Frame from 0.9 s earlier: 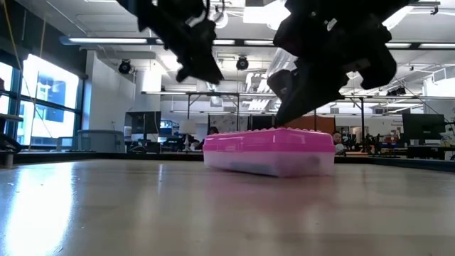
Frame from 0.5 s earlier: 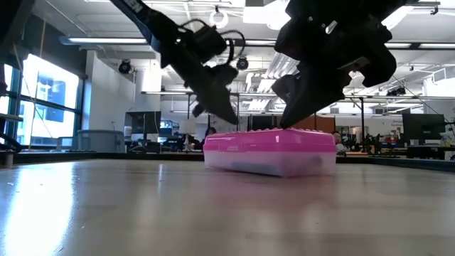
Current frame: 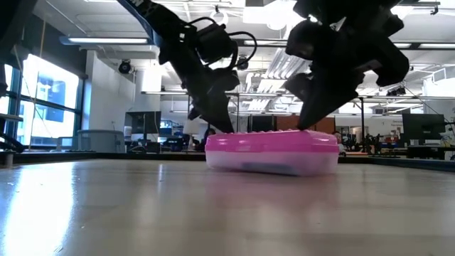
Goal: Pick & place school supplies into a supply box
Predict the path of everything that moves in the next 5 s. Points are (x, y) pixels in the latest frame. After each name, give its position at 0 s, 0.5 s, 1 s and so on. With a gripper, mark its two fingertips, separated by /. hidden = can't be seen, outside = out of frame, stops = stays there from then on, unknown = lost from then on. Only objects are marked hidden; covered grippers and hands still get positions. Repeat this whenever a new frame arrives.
supply box with pink lid: (272, 152) (281, 152) (289, 152) (284, 152) stops
robot's left gripper: (232, 135)/(232, 135) (231, 136)/(231, 136) (233, 136)/(233, 136) (234, 116)/(235, 115) outside (115, 2)/(114, 0) (114, 64)/(113, 63) (116, 78)/(115, 77) stops
robot's right gripper: (307, 142)/(307, 142) (328, 131)/(328, 131) (330, 138)/(330, 138) (320, 115)/(320, 115) (349, 11)/(349, 11) (377, 7)/(377, 7) (366, 52)/(366, 52) stops

